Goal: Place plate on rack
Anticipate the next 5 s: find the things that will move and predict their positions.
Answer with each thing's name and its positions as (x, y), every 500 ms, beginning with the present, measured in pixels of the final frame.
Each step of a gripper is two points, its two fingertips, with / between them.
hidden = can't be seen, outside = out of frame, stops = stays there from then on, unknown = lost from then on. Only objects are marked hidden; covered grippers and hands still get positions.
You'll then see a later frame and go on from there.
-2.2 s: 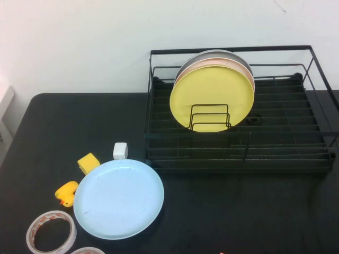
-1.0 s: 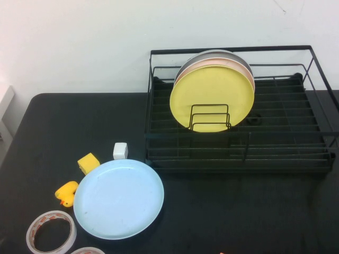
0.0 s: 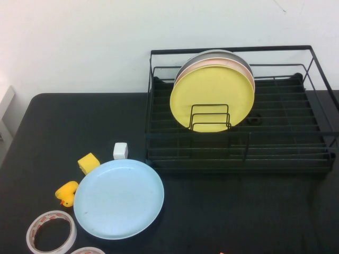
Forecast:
light blue plate: (119, 199) (119, 199) (119, 199) (119, 199) (119, 199) (119, 199) (119, 200) (120, 201) (123, 201) (129, 205) (134, 205)
robot's left gripper: outside (41, 178)/(41, 178) (51, 199)/(73, 201) (60, 216)/(83, 215) (77, 208)/(98, 204) (66, 204)/(86, 198) (71, 215)/(91, 210) (79, 210)/(92, 206) (86, 209)/(88, 208) (94, 206)/(95, 206) (98, 205)/(98, 205)

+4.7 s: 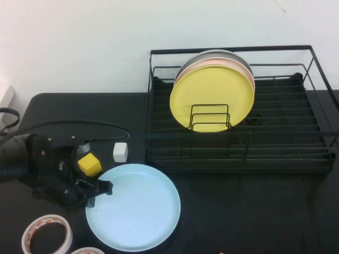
light blue plate: (133, 207) (135, 203) (133, 178) (168, 204) (218, 225) (242, 225) (241, 210) (244, 174) (250, 101) (236, 85) (224, 67)
robot's left gripper: (95, 203)/(95, 203) (98, 197)/(98, 197) (89, 162)/(90, 162) (119, 176)/(119, 176) (170, 186)/(170, 186) (185, 177)/(185, 177) (183, 165)/(183, 165) (169, 147)/(191, 163) (153, 142)/(166, 148) (68, 169)/(68, 169) (45, 188)/(45, 188)
robot's right gripper: outside outside outside outside (336, 226)/outside (291, 185)/(303, 162) (267, 209)/(271, 199) (269, 184)/(272, 179) (279, 99)/(283, 91) (256, 82)/(258, 75) (244, 50)/(246, 43)

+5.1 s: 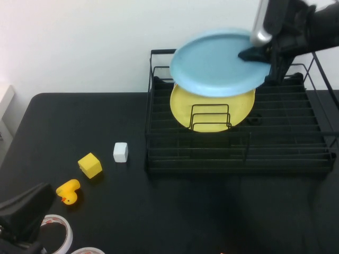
light blue plate: (221, 63) (216, 84) (210, 104) (209, 108) stops
robot's left gripper: (49, 189)/(49, 189) (54, 192)/(54, 192) (54, 192)/(54, 192) (57, 193)/(57, 193) (16, 183)/(16, 183) stops
robot's right gripper: (241, 57)/(243, 50) (235, 84)/(237, 78) (229, 79)/(233, 68) (231, 61)/(240, 49) (247, 2)/(247, 2) (296, 23)/(296, 23) outside outside outside outside outside

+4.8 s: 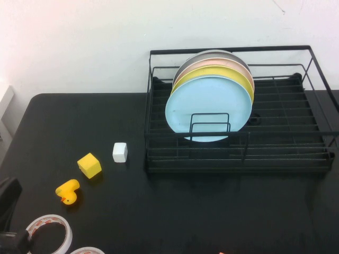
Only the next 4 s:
robot's left gripper: (15, 183)/(15, 183) (15, 183)/(15, 183) (15, 183)/(15, 183) (15, 183)/(15, 183) (16, 183)/(16, 183) (41, 201)/(41, 201) outside outside outside

